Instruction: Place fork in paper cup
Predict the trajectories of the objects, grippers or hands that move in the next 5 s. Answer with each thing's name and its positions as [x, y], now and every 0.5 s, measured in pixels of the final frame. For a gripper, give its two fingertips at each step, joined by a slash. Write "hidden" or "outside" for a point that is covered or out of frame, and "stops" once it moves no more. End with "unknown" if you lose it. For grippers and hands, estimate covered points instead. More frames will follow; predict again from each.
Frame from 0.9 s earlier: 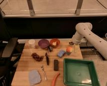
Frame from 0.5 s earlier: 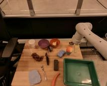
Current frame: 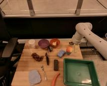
robot's right gripper: [74, 53]/[69, 43] [74, 53]/[69, 43] [74, 53]/[69, 43] [73, 51]/[65, 43] [65, 52]/[55, 47] [58, 60]/[47, 57] [58, 60]/[46, 57] [52, 63]/[40, 61] [46, 67]/[35, 66] [47, 69]/[37, 67] [44, 69]/[40, 69]

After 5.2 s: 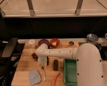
metal fork: [44, 73] [44, 70] [44, 62] [44, 50] [38, 40] [35, 36] [33, 37] [31, 37] [31, 39] [32, 41] [32, 41]
robot's right gripper: [43, 69]/[42, 68] [43, 68]/[42, 67] [44, 60]/[43, 60] [42, 48]/[42, 48] [36, 37]/[36, 37] [32, 33]/[31, 33] [30, 32]/[29, 32] [29, 34]/[28, 34] [30, 37]/[29, 37] [33, 40]/[28, 38] [36, 42]/[26, 38]

